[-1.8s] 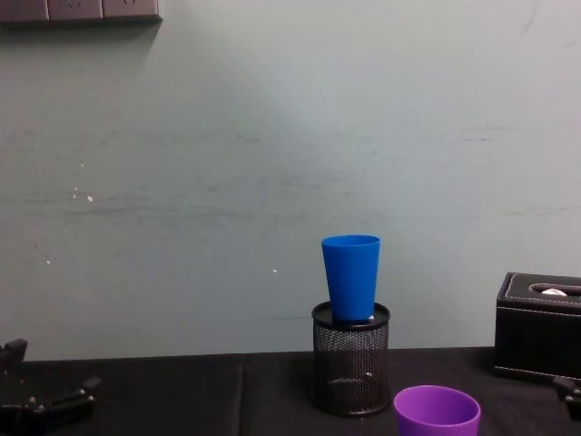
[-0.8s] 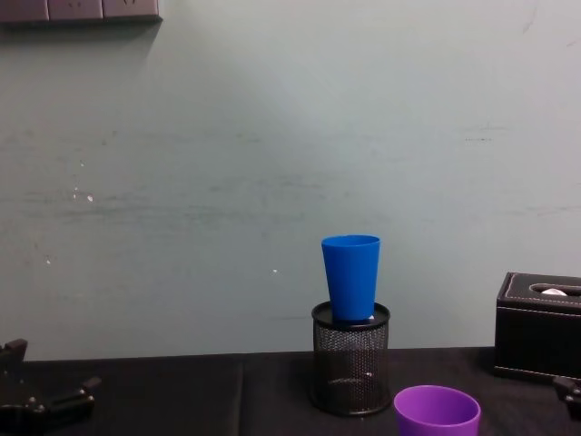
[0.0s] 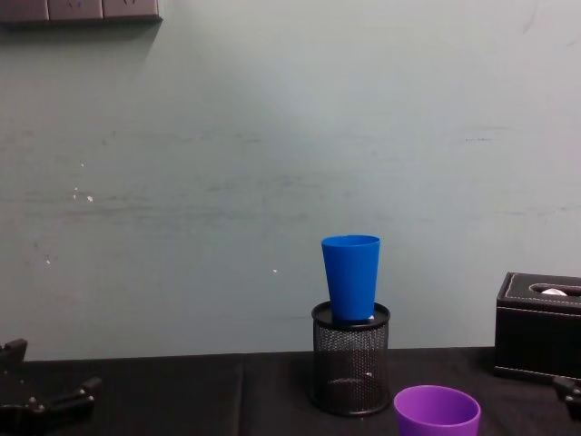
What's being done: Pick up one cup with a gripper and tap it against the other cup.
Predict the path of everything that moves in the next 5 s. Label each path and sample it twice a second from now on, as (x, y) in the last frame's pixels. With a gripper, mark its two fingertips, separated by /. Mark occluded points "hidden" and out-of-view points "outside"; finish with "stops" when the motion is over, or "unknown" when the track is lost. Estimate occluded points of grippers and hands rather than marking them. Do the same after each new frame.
robot's right gripper: (561, 388)/outside (561, 388)/outside (563, 398)/outside (559, 410)/outside (532, 424)/outside outside/(553, 401) outside/(514, 409) outside/(490, 407) outside/(467, 394) (399, 434)/(454, 393) outside/(450, 399)

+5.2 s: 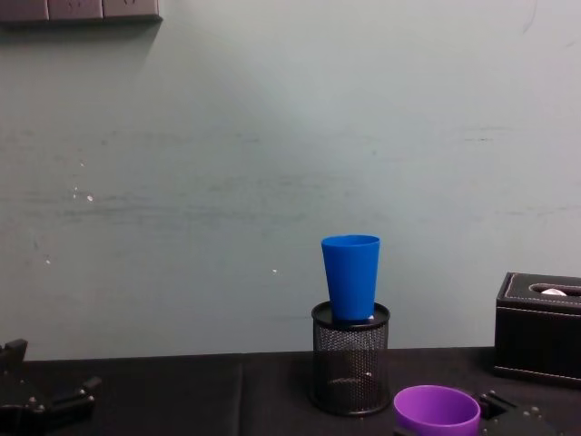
purple plastic cup: (435, 434) (435, 434) (435, 434) (435, 434) (452, 401) (464, 372) (470, 352) (453, 334) (440, 310) (428, 292) (416, 280)
robot's right gripper: outside/(450, 399) (400, 434)/(444, 401) (402, 432)/(442, 402) (402, 432)/(442, 402) (414, 401)/(456, 375) (433, 341)/(479, 319) (435, 334)/(481, 311) (420, 316)/(463, 295) (410, 292)/(450, 273) (399, 275)/(438, 257) (390, 263)/(428, 245)

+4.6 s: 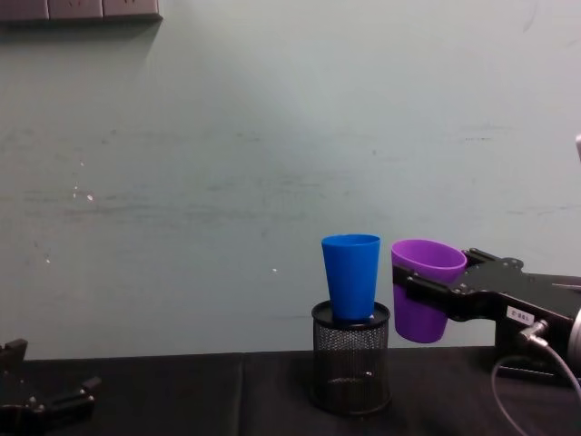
purple plastic cup: (426, 289) (414, 278) (402, 270) (395, 269) (391, 270) (387, 265) (388, 262) (392, 261) (402, 264) (407, 267) (407, 266)
robot's right gripper: (397, 272)/(435, 254) (388, 261)/(425, 244) (376, 256)/(413, 238) (369, 254)/(405, 236) (367, 254)/(402, 236) (362, 251)/(397, 232) (362, 249)/(397, 230) (367, 246)/(402, 228) (377, 249)/(414, 230) stops

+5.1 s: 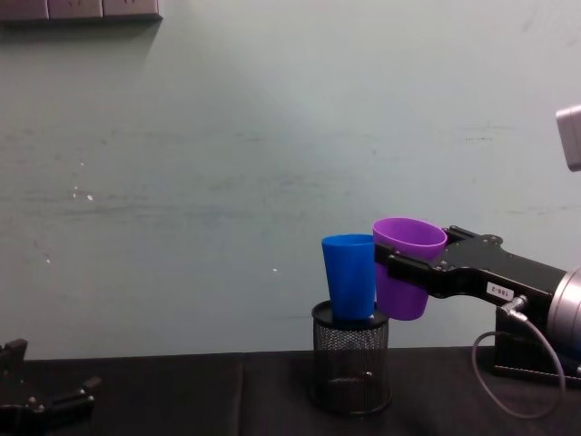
purple plastic cup: (407, 266) (407, 265) (409, 273) (414, 285) (421, 305) (431, 328) (437, 357) (439, 388) (439, 412) (438, 421) (438, 429)
robot's right gripper: (379, 250)/(417, 232) (379, 250)/(417, 232) (381, 256)/(419, 237) (385, 268)/(423, 249) (393, 288)/(430, 268) (400, 310)/(438, 288) (407, 337)/(443, 314) (408, 370)/(444, 345) (407, 396)/(443, 370) (405, 408)/(441, 382) (405, 420)/(442, 393)

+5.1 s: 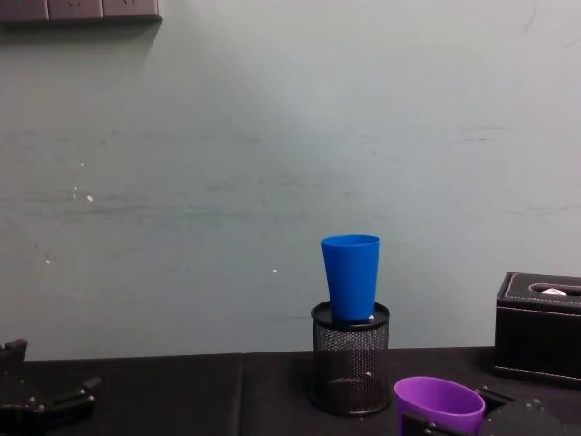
robot's right gripper: (405, 422)/(442, 395) (405, 424)/(442, 397) (405, 423)/(442, 396) (405, 423)/(442, 396) (405, 423)/(442, 396) (405, 423)/(442, 396) (402, 426)/(446, 393) (400, 429)/(450, 392) (404, 405)/(454, 371) (402, 379)/(452, 346) (402, 380)/(453, 347)

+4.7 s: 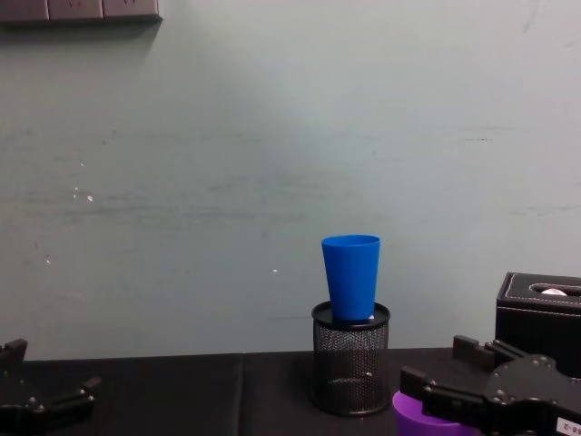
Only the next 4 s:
robot's right gripper: (402, 380)/(453, 346) (402, 380)/(453, 347) (427, 365)/(480, 338) (481, 350)/(542, 330) (506, 367)/(573, 350) (509, 379)/(577, 363) (497, 395)/(562, 377) stops

